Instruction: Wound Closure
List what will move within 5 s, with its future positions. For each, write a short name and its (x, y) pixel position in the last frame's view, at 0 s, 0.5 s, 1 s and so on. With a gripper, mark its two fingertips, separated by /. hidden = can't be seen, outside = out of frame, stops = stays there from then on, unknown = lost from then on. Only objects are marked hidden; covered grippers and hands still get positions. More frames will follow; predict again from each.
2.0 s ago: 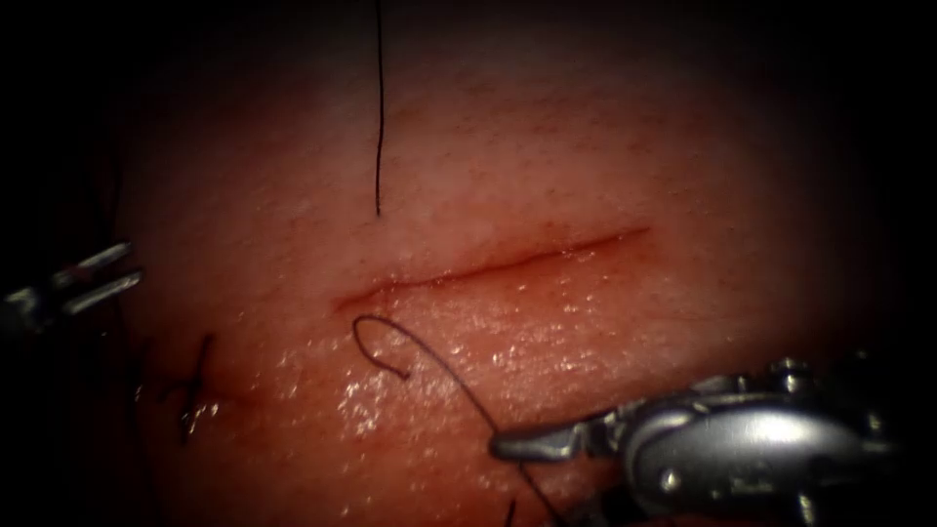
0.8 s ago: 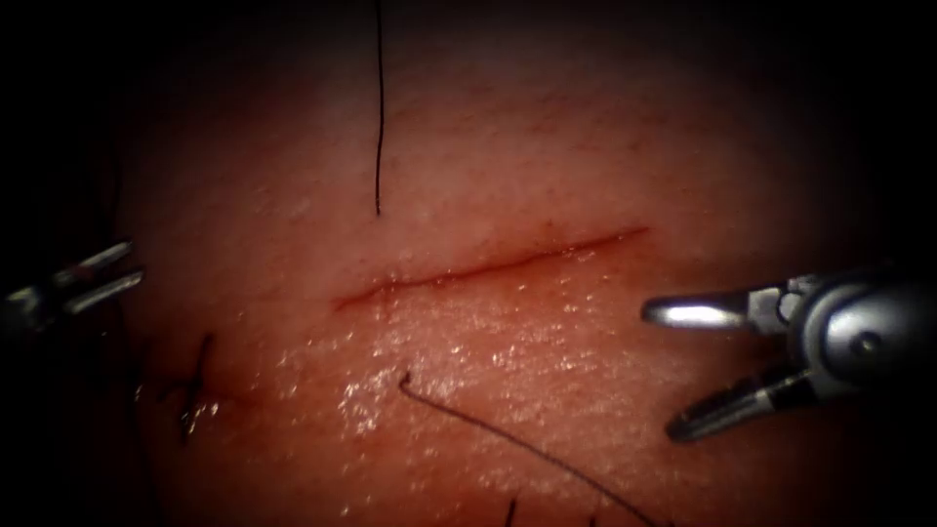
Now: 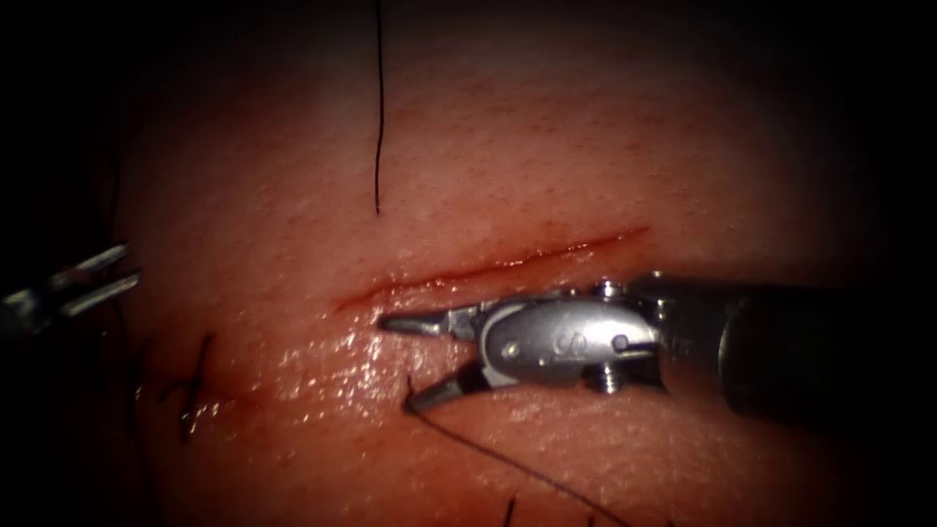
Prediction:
black suture thread: (408, 381) (413, 389) (392, 278) (391, 271) (391, 271) (391, 273) (392, 276) (393, 280) (394, 292) (395, 303) (398, 324)
right gripper: (379, 324)/(407, 404) (413, 423)/(414, 436) outside outside (468, 408)/(517, 499) (448, 420)/(482, 487) (422, 435)/(439, 472) (406, 446)/(412, 465) (433, 446)/(454, 491) (459, 445)/(496, 517) (457, 458)/(491, 525)

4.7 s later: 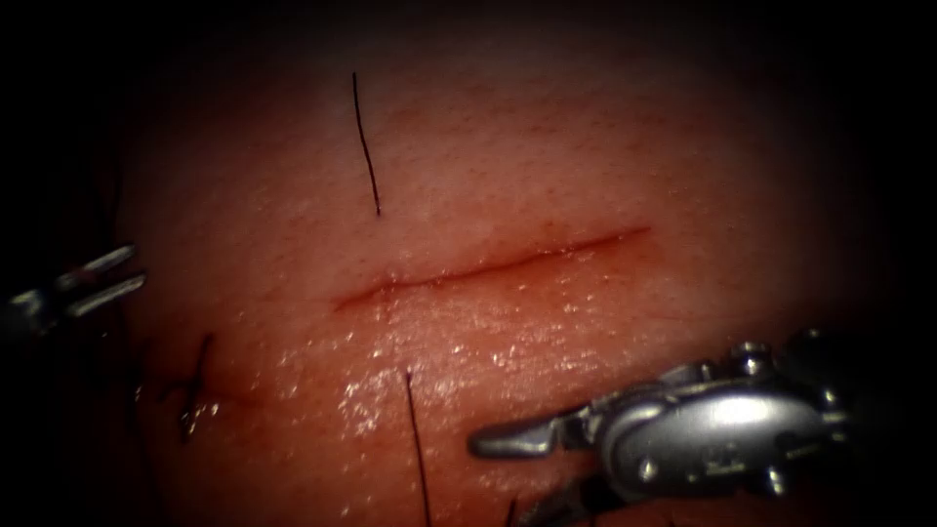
black suture thread: (395, 307) (401, 335) (406, 363) (410, 385) (410, 384) (410, 384) (410, 384) (410, 384) (401, 378) (362, 353) (324, 328)
curved suture needle: (114, 202) (115, 202) (115, 202) (116, 202) (116, 202) (116, 202) (116, 202) (116, 202) (121, 194) (147, 156) (173, 118)
left gripper: (135, 250)/(146, 281) (135, 250)/(147, 280) (136, 250)/(147, 279) (137, 251)/(148, 279) (139, 252)/(150, 280) (142, 252)/(153, 281) (143, 252)/(154, 281) (144, 253)/(154, 282) (153, 243)/(160, 272) (183, 201)/(192, 228) (214, 158)/(225, 183)
right gripper: (470, 445)/(512, 525) (449, 467)/(477, 525) (427, 490)/(441, 523) (417, 493)/(427, 523) (448, 384)/(465, 452) (456, 244)/(440, 294) (395, 177)/(359, 244) (374, 139)/(338, 184) (370, 129)/(361, 145) (480, 87)/(463, 129) (589, 45)/(564, 112)

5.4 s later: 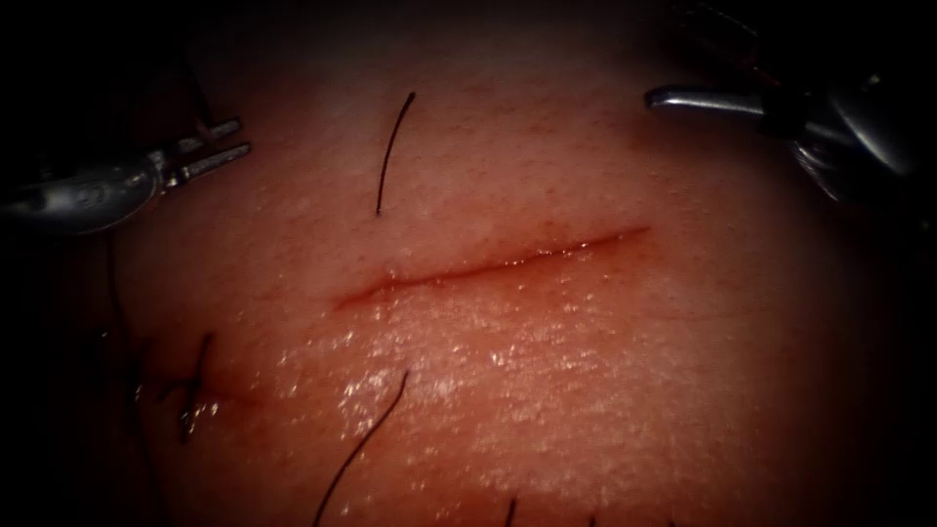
black suture thread: (293, 307) (279, 294) (266, 281) (263, 278) (263, 278) (263, 278) (265, 280) (273, 285) (281, 285) stops
curved suture needle: (193, 88) (278, 89) (364, 90) (381, 91) stops
left gripper: (239, 124)/(250, 148) (253, 87)/(282, 165) (267, 49)/(313, 181) (297, 216)/(325, 317) (331, 435)/(332, 483) (340, 513)/(338, 525) (377, 476)/(375, 498) (415, 374)/(413, 395) (444, 343)/(443, 362) (440, 349)/(436, 378) (428, 342)/(418, 418)
right gripper: (676, 12)/(646, 100) (656, 80)/(634, 174) (636, 147)/(622, 249) (628, 185)/(615, 288) (622, 215)/(611, 318) (627, 228)/(614, 332) (610, 248)/(596, 354) (527, 251)/(511, 366) (428, 238)/(424, 349) (382, 264)/(412, 350) (403, 255)/(421, 314)

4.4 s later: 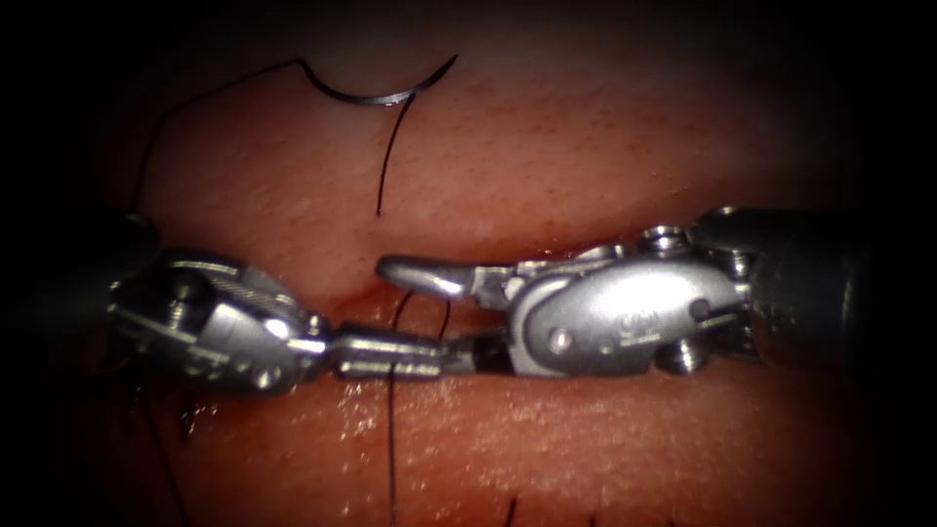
black suture thread: (281, 285) (286, 285) (292, 285) (302, 285) (319, 280) (322, 278) (322, 278) (290, 278) (255, 256) (249, 252) (247, 252)
left gripper: (442, 350)/(439, 370) (430, 343)/(421, 410) (418, 336)/(404, 450) (429, 337)/(407, 478) (520, 387)/(487, 491) (588, 432)/(549, 516) (607, 486)/(589, 524) (486, 501)/(483, 515) (237, 449)/(239, 464) (223, 435)/(224, 449) (214, 424)/(216, 438)
right gripper: (378, 266)/(410, 357) (399, 257)/(419, 321) (421, 247)/(429, 285) (444, 218)/(441, 236) (454, 155)/(450, 170) (447, 152)/(443, 165) (445, 152)/(441, 166) (451, 165)/(445, 180) (531, 221)/(517, 326) (515, 228)/(514, 247) (394, 215)/(392, 232)

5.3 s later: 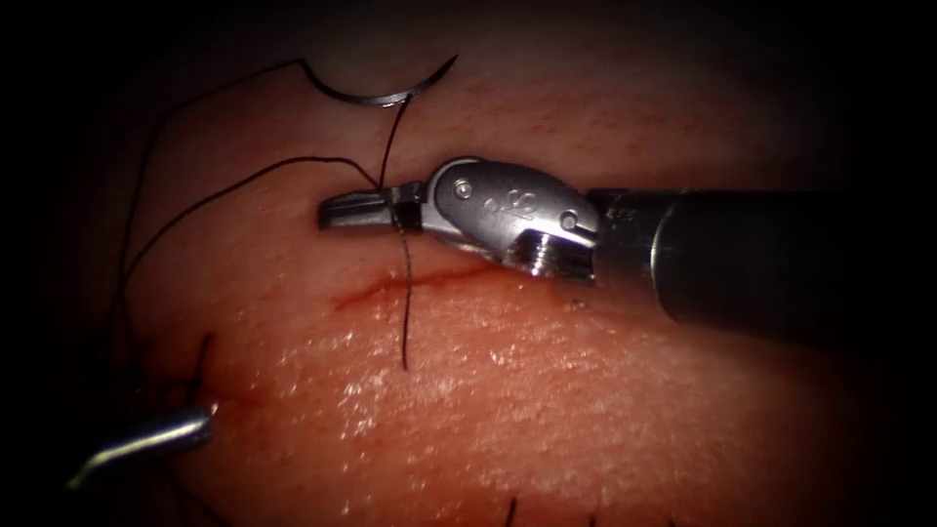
black suture thread: (246, 252) (258, 265) (269, 278) (266, 278) (263, 300) (263, 300) (274, 290) (274, 293) (281, 293) (297, 293) (313, 293)
left gripper: (209, 417)/(211, 432) (297, 404)/(296, 421) (385, 391)/(382, 410) (370, 467)/(366, 485) (275, 326)/(274, 344) (280, 212)/(281, 234) (303, 157)/(305, 177) (300, 195)/(300, 214) (324, 272)/(322, 290) (363, 292)/(362, 310) (403, 311)/(401, 330)
right gripper: (321, 206)/(319, 222) (268, 189)/(270, 251) (215, 171)/(221, 280) (242, 184)/(246, 285) (284, 256)/(296, 351) (294, 337)/(328, 426) (288, 351)/(312, 411) (277, 331)/(305, 394) (307, 246)/(322, 316) (347, 218)/(341, 286) (387, 190)/(360, 256)

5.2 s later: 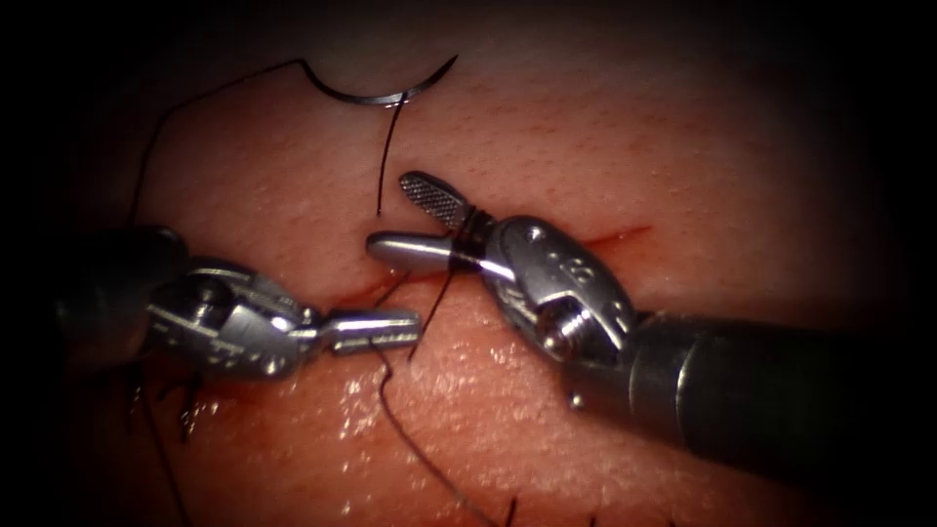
black suture thread: (319, 293) (319, 275) (319, 271) (314, 274) (308, 278) (303, 281) (322, 249) (329, 249) (335, 256) stops
left gripper: (419, 319)/(417, 338) (398, 224)/(398, 240) (408, 212)/(408, 228) (384, 197)/(384, 214) (360, 182)/(360, 199) (335, 167)/(335, 184) (381, 0)/(381, 12) outside outside outside outside
right gripper: (403, 179)/(367, 244) (401, 132)/(362, 184) (397, 108)/(357, 158) (395, 155)/(365, 193) (393, 202)/(374, 228) (391, 249)/(382, 263) (398, 288)/(389, 302) (413, 347)/(401, 360) (429, 419)/(414, 432) (420, 430)/(407, 444) (411, 441)/(399, 455)

